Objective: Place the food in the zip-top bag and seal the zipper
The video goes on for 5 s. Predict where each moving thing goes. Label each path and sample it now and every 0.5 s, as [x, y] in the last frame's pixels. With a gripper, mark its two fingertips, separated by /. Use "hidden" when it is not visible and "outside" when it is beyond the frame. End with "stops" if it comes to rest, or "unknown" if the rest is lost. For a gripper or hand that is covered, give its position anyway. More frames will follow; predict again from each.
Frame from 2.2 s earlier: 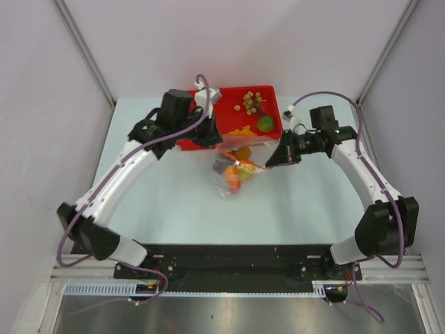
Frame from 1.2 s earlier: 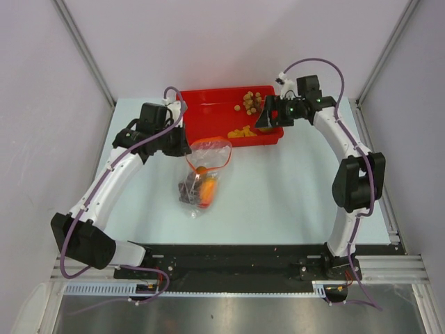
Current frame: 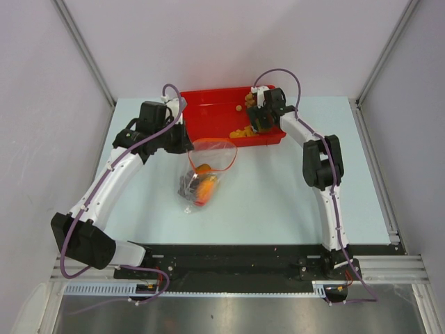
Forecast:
green-yellow citrus fruit: [264, 124] [264, 116] [245, 124] [221, 153] [218, 169] [218, 169] [217, 169] [216, 169] [217, 170] [221, 174] [222, 174]
bunch of tan longans: [254, 102] [254, 102] [254, 102] [254, 102] [254, 102] [254, 102] [254, 102] [256, 97] [247, 104] [227, 126] [210, 154]
right gripper: [255, 131]/[270, 129] [256, 122]/[269, 123] [241, 128]/[253, 132] [225, 140]/[238, 144] [237, 120]/[250, 126] [256, 107]/[266, 121] [250, 110]/[259, 119] [252, 102]/[258, 107] [250, 105]/[254, 110] [242, 128]/[243, 132] [226, 154]/[227, 158]

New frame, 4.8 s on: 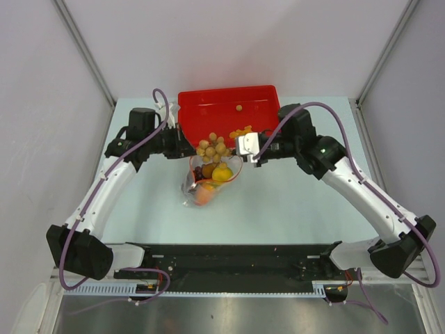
clear zip-top bag with orange zipper: [211, 175] [208, 175] [206, 176] [205, 175] [208, 175] [211, 176] [215, 177] [239, 181] [241, 183] [245, 184] [239, 190]
green-yellow citrus fruit: [222, 175] [222, 174] hidden hidden [218, 174] [221, 174] [225, 178] [250, 188] [250, 189] [253, 191] [249, 197]
bunch of tan longans: [213, 149] [205, 165] [199, 172] [199, 176] [202, 178] [205, 175] [210, 176] [236, 183] [238, 184] [241, 184] [228, 190]
red-orange mango: [204, 195] [204, 194] [203, 195] [203, 195] [203, 196] [204, 196] [207, 197] [234, 203] [234, 202] [237, 205] [224, 210]
yellow-green mango: [211, 187] [211, 187] hidden hidden [211, 189] [212, 189] [216, 191] [252, 204] [252, 204] [253, 203] [240, 216]
dark purple grape bunch: [194, 182] [192, 184] [191, 186] [190, 187] [191, 187] [191, 187] [194, 189] [226, 194] [227, 194] [229, 199] [215, 201]
left gripper: [194, 155]/[197, 153] [196, 155]/[199, 153] [197, 158]/[200, 156] [197, 159]/[200, 157] [198, 159]/[200, 157] [199, 160]/[202, 158] [205, 161]/[208, 159] [210, 176]/[213, 167] [207, 207]/[200, 183] [218, 192]/[217, 187] [218, 185]/[216, 181]
right gripper: [231, 151]/[232, 154] [216, 161]/[218, 165] [204, 173]/[207, 178] [206, 173]/[211, 180] [214, 165]/[224, 180] [230, 152]/[243, 160] [236, 159]/[239, 161] [257, 165]/[259, 167] [265, 167]/[267, 169] [270, 164]/[272, 166] [269, 172]/[273, 175]

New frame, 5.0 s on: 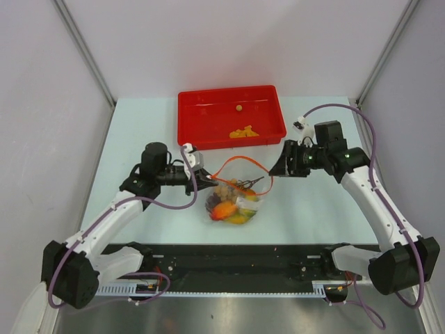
clear zip-top bag with orange zipper: [239, 191] [239, 195] [236, 198] [232, 200] [234, 197] [235, 198] [236, 199] [235, 200] [232, 198] [230, 196] [230, 193]
green-yellow citrus fruit: [249, 197] [248, 199] [249, 201] [248, 201] [248, 202] [249, 203] [249, 205] [248, 206] [245, 205] [243, 203] [244, 199]
bunch of tan longans: [228, 190] [227, 194] [224, 196] [223, 195] [224, 189] [224, 191] [224, 194] [224, 195] [220, 193] [219, 190] [218, 186]
red-orange mango: [223, 210] [222, 213] [219, 214] [222, 212] [220, 206] [220, 207] [218, 207] [218, 208] [218, 211] [215, 209] [215, 204]
yellow-green mango: [240, 216] [239, 218] [237, 218] [238, 216] [235, 214] [235, 214] [234, 216] [234, 216] [232, 217] [229, 215] [230, 211]
dark purple grape bunch: [214, 201] [212, 202] [209, 204] [209, 208] [208, 200] [208, 199] [208, 198] [208, 199] [206, 203] [202, 200] [203, 196]
left gripper: [218, 185]/[216, 181] [217, 188]/[216, 183] [216, 189]/[214, 184] [215, 189]/[213, 184] [214, 189]/[211, 175] [214, 182]/[213, 178] [215, 182]/[213, 179] [214, 184]/[213, 180] [212, 182]/[211, 179] [209, 178]/[207, 176] [203, 172]/[201, 169]
right gripper: [269, 173]/[273, 175] [252, 177]/[268, 188] [220, 186]/[228, 202] [218, 184]/[222, 189] [220, 173]/[223, 178] [218, 178]/[223, 183] [213, 186]/[222, 192] [214, 182]/[219, 186] [217, 173]/[220, 177] [238, 172]/[240, 176] [268, 171]/[269, 175]

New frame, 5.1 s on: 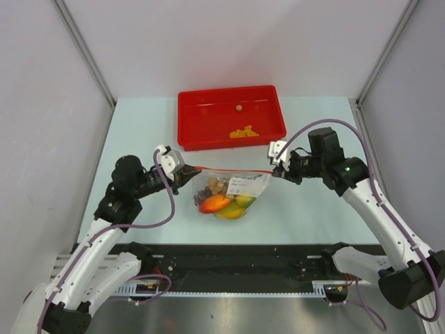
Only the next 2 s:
clear zip-top bag with orange zipper: [230, 193] [238, 195] [240, 218] [238, 199] [238, 199]
green-yellow citrus fruit: [245, 198] [250, 201] [259, 220] [258, 191] [258, 189]
bunch of tan longans: [218, 186] [222, 188] [233, 209] [241, 193] [240, 191]
red-orange mango: [215, 203] [221, 203] [227, 229] [225, 204] [225, 202]
yellow-green mango: [230, 211] [238, 210] [246, 240] [248, 209] [248, 207]
dark purple grape bunch: [203, 196] [210, 195] [220, 228] [236, 222] [236, 221]
left gripper: [202, 171]/[200, 168] [203, 179]/[202, 176] [210, 188]/[209, 185] [205, 184]/[211, 175] [177, 173]/[188, 161]
right gripper: [273, 171]/[273, 175] [281, 180]/[282, 183] [277, 183]/[280, 187] [262, 166]/[281, 181] [307, 156]/[318, 172]

